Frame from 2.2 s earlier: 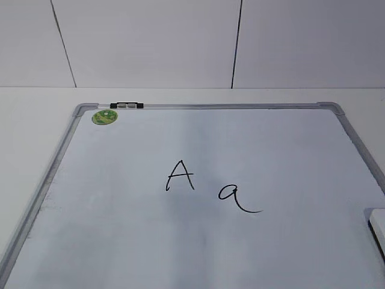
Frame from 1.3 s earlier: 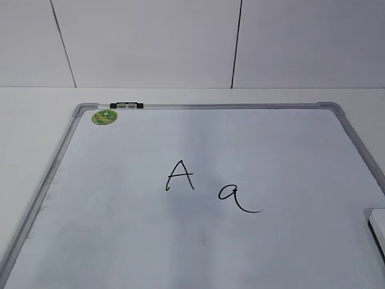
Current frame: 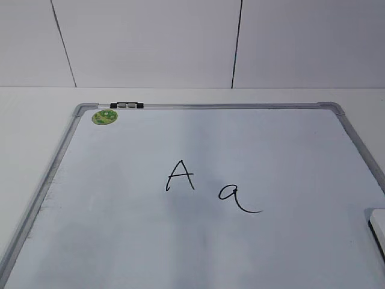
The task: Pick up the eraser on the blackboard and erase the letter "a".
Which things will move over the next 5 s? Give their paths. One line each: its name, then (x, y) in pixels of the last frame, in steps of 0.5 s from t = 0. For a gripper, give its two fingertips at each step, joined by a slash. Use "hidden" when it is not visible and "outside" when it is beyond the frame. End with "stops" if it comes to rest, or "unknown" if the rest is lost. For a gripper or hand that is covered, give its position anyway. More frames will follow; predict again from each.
robot's left gripper: outside outside outside outside outside outside (0, 155)/(36, 154) (12, 172)/(47, 171) (23, 164)/(56, 163) (31, 165)/(63, 164) (32, 165)/(64, 164)

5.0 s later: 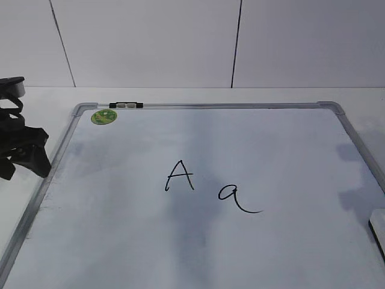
robot's left gripper: (32, 165)/(64, 164) (33, 164)/(64, 162) (33, 162)/(65, 161) (33, 162)/(65, 161) (33, 162)/(65, 161) (34, 163)/(65, 162) (38, 186)/(69, 184) (43, 183)/(72, 180) (45, 185)/(71, 183) (52, 189)/(72, 186) (58, 187)/(67, 186)

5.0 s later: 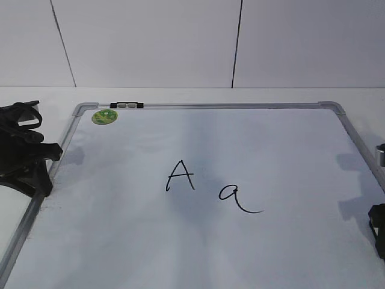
white board eraser: (383, 236) (383, 236) (383, 236) (384, 233) (384, 221) (374, 197) (343, 181) (304, 175) (272, 172) (264, 180) (260, 184)
robot's right gripper: outside outside outside outside outside (372, 206)/outside (304, 179)/(335, 169) (267, 188)/(292, 172) (247, 173)/(271, 157) (241, 184)/(264, 168) (239, 188)/(262, 173)

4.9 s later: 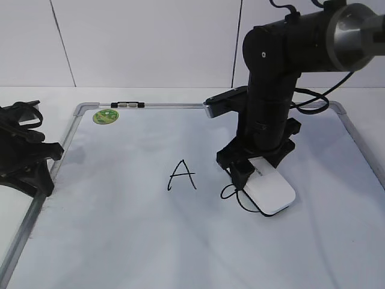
white board eraser: (260, 183) (255, 189) (247, 196) (245, 197) (252, 193) (266, 176) (274, 148) (327, 137) (367, 151) (368, 172) (367, 174)
robot's right gripper: (239, 189)/(263, 173) (238, 195)/(262, 179) (223, 204)/(245, 185) (217, 209)/(239, 188) (240, 195)/(264, 180) (242, 182)/(267, 170) (251, 142)/(282, 134) (300, 133)/(332, 129) (358, 159)/outside (351, 179)/(382, 173) (349, 178)/(380, 173)

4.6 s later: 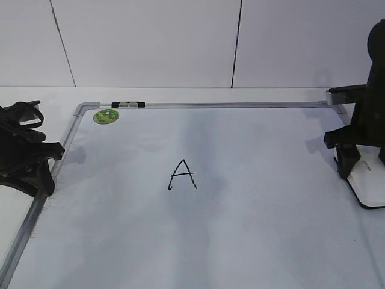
robot's left gripper: (58, 188)/(68, 186) (57, 188)/(68, 187) (57, 189)/(68, 187) (57, 189)/(68, 187) (56, 189)/(69, 187) (56, 189)/(69, 187) (55, 189)/(69, 187) (48, 192)/(72, 189) (45, 153)/(77, 151) (12, 99)/(47, 103) outside
robot's right gripper: (350, 180)/(381, 175) (349, 178)/(380, 172) (351, 177)/(383, 171) (351, 177)/(384, 170) (350, 177)/(384, 170) (351, 177)/outside (350, 159)/outside (349, 145)/outside (344, 140)/(379, 136) (355, 111)/outside outside

